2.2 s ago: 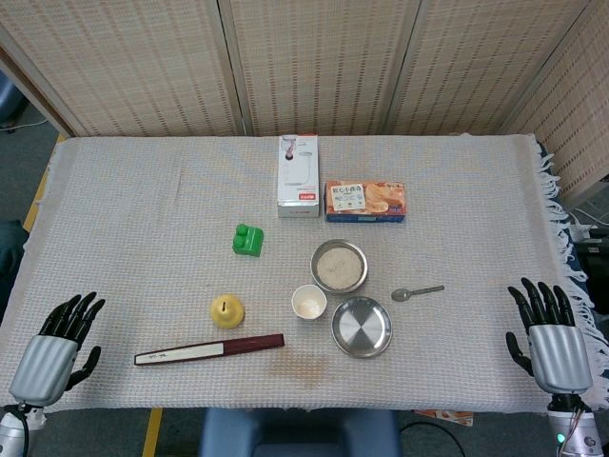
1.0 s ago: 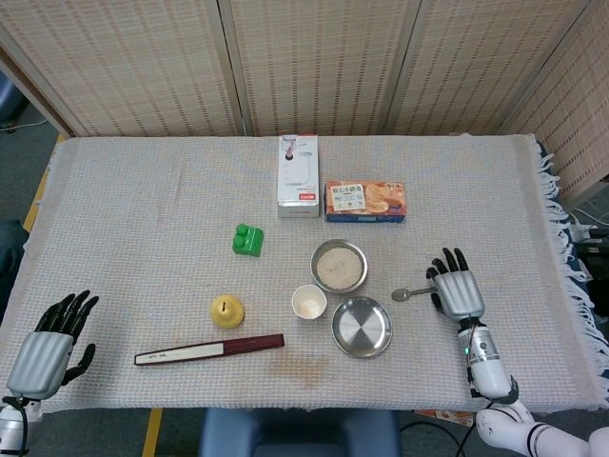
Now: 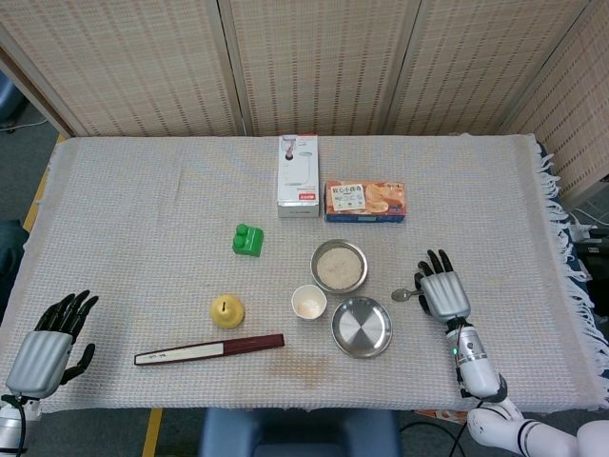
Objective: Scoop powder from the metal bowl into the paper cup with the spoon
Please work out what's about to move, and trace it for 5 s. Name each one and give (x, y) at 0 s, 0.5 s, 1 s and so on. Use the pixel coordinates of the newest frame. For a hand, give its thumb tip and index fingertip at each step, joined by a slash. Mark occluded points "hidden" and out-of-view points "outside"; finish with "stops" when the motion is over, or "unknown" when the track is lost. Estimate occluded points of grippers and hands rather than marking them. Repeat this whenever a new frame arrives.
small metal spoon: (416, 292) (417, 294) (415, 295) (414, 294) (413, 286) (404, 259) (375, 246) (358, 246) (353, 251) (347, 258) (352, 261)
right robot hand: (421, 296)/(418, 288) (421, 297)/(418, 290) (420, 297)/(416, 290) (419, 296)/(415, 290) (418, 289)/(415, 282) (409, 262)/(406, 255) (375, 250)/(370, 242) (355, 251)/(350, 244) (350, 256)/(344, 249) (346, 263)/(339, 255) (353, 265)/(347, 257)

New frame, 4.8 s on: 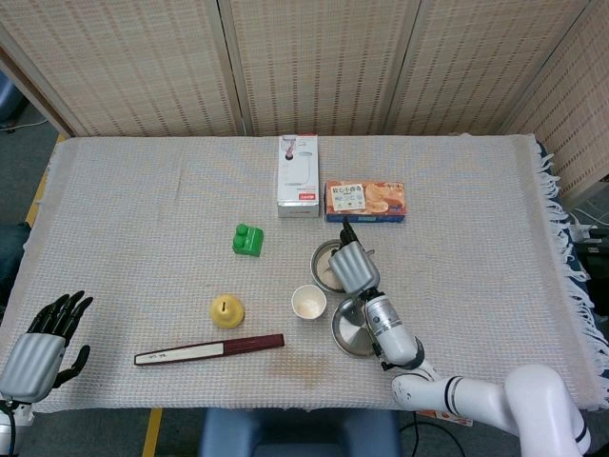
small metal spoon: (349, 260) (356, 263) (356, 263) (327, 269) (322, 286) (321, 287) (319, 286) (312, 292) (323, 283) (357, 287) (362, 314)
right robot hand: (349, 264)/(342, 256) (360, 266)/(355, 258) (362, 265)/(357, 258) (336, 272)/(330, 264) (326, 288)/(320, 280) (324, 289)/(317, 281) (321, 289)/(314, 283) (318, 292)/(310, 288) (328, 284)/(321, 279) (364, 290)/(360, 281) (366, 316)/(362, 309)

